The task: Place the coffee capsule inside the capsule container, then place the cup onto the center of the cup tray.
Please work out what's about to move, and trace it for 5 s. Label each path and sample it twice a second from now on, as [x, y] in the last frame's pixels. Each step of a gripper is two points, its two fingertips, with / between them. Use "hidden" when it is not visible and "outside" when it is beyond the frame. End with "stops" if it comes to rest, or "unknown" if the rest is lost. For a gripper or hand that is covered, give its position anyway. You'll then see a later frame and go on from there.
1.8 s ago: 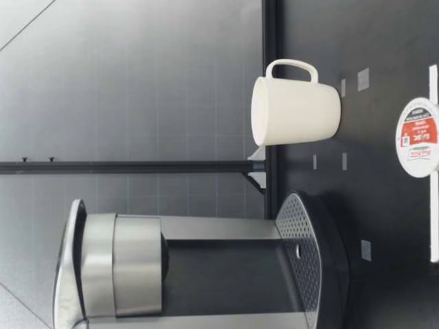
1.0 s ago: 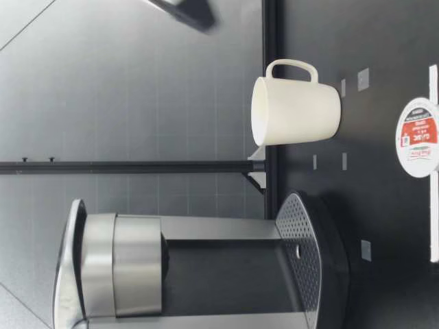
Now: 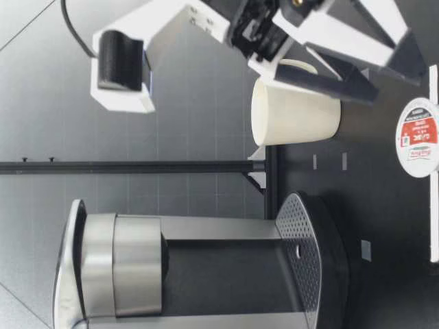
white coffee capsule: [425, 138] [425, 138] [425, 138] [425, 138] [412, 151] [311, 137] [236, 123] [248, 118] [257, 112] [257, 112] [253, 115]
silver coffee machine lid with handle: [84, 266] [84, 266] [84, 266] [84, 266] [84, 266] [84, 266] [84, 266] [84, 266] [84, 266] [83, 266] [74, 266]
left gripper: outside outside outside outside outside outside [126, 278]/[122, 276] [113, 248]/[110, 247] [115, 233]/[111, 233] [112, 239]/[109, 239] [76, 246]/[73, 246]
right gripper: [423, 80]/[375, 97] [431, 101]/[391, 114] [438, 123]/[407, 132] [438, 130]/[414, 141] [433, 140]/[400, 145] [316, 125]/[295, 126] [227, 110]/[219, 109] [240, 104]/[230, 104] [251, 97]/[239, 99] [251, 97]/[239, 99] [246, 100]/[235, 102]

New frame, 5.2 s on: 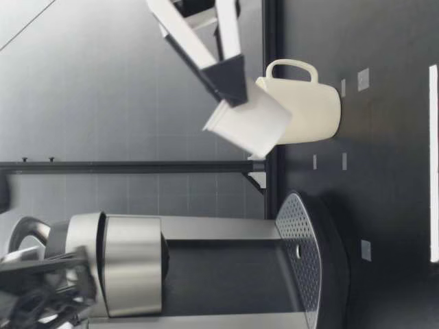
white coffee capsule: [248, 118] [215, 130] [180, 149] [22, 167] [2, 182] [34, 208] [55, 223] [62, 223] [72, 231] [79, 233] [90, 236]
silver coffee machine lid with handle: [66, 266] [54, 267] [36, 273] [32, 274] stops
silver capsule holder: [136, 266] [133, 266] [122, 255] stops
left gripper: [47, 250]/[44, 250] [15, 264]/[12, 264] outside outside outside outside outside outside outside outside outside
right gripper: [241, 104]/[230, 105] [207, 117]/[202, 114] [167, 140]/[173, 129] [2, 160]/[16, 148] [0, 177]/[0, 164] [27, 212]/[32, 200] [49, 227]/[53, 215] [56, 228]/[60, 217] [71, 235]/[74, 224] [76, 242]/[79, 227] [61, 231]/[68, 216]

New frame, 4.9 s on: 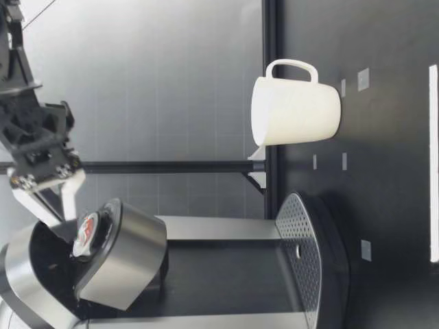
silver coffee machine lid with handle: [32, 274] [32, 274] [38, 273] [56, 267] [65, 266] [72, 266] [82, 266] stops
silver capsule holder: [121, 254] [121, 254] [123, 256] [133, 266] stops
left gripper: outside outside outside outside [12, 284]/[9, 284] [22, 275]/[18, 275] [30, 259]/[26, 259] outside [26, 307]/[23, 304] [12, 319]/[6, 315] outside
right gripper: [75, 242]/[81, 227] [5, 186]/[15, 171] [0, 141]/[0, 130] [0, 134]/[0, 123] [0, 134]/[0, 123] [0, 135]/[0, 125] [0, 126]/[0, 116] [2, 128]/[10, 119] [106, 97]/[99, 101] [145, 72]/[138, 82] [202, 65]/[192, 74]

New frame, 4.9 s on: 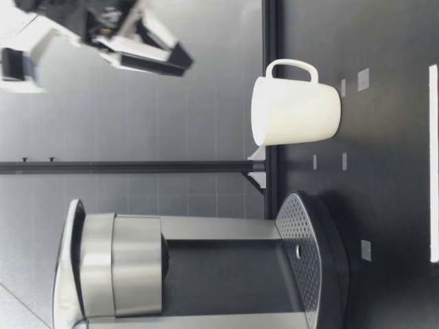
cream mug: [295, 108] [295, 108] [295, 108] [295, 108] [295, 108] [286, 111] [270, 128] [250, 185] [257, 226] [261, 232] [263, 236]
right gripper: [191, 64]/[182, 73] [246, 68]/[232, 76] [271, 68]/[257, 75] [278, 70]/[267, 75] [285, 72]/[277, 74] [282, 77]/[275, 78] [268, 94]/[263, 94] [247, 151]/[246, 149] [253, 195]/[262, 194] [256, 201]/[263, 200] [257, 191]/[257, 190]

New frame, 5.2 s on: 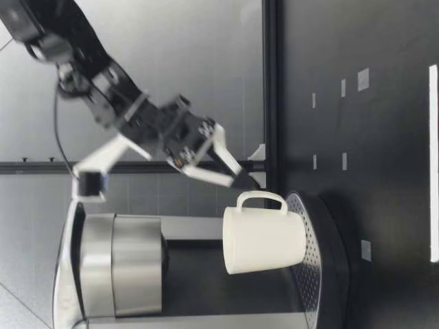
left gripper: outside outside outside [31, 276]/[28, 272] [49, 269]/[47, 265] [55, 268]/[53, 264] [56, 266]/[54, 262] [52, 263]/[49, 259] [47, 256]/[44, 252] [58, 247]/[55, 243] [58, 245]/[56, 241]
right gripper: [258, 187]/[254, 186] [241, 157]/[238, 156] [225, 127]/[222, 127] [212, 102]/[209, 103] [213, 99]/[210, 100] [216, 97]/[213, 99] [220, 94]/[217, 96] stops

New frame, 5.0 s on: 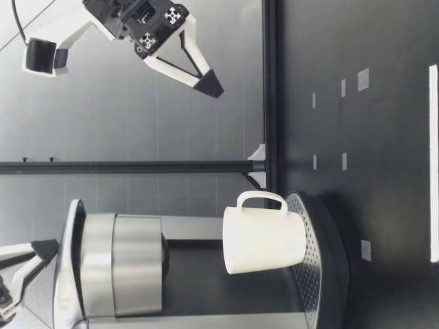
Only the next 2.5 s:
left gripper: [58, 245]/[56, 241] [41, 246]/[38, 242] outside outside outside outside
right gripper: [222, 93]/[219, 95] [222, 93]/[219, 95] [195, 101]/[193, 102] [78, 100]/[81, 97] outside outside

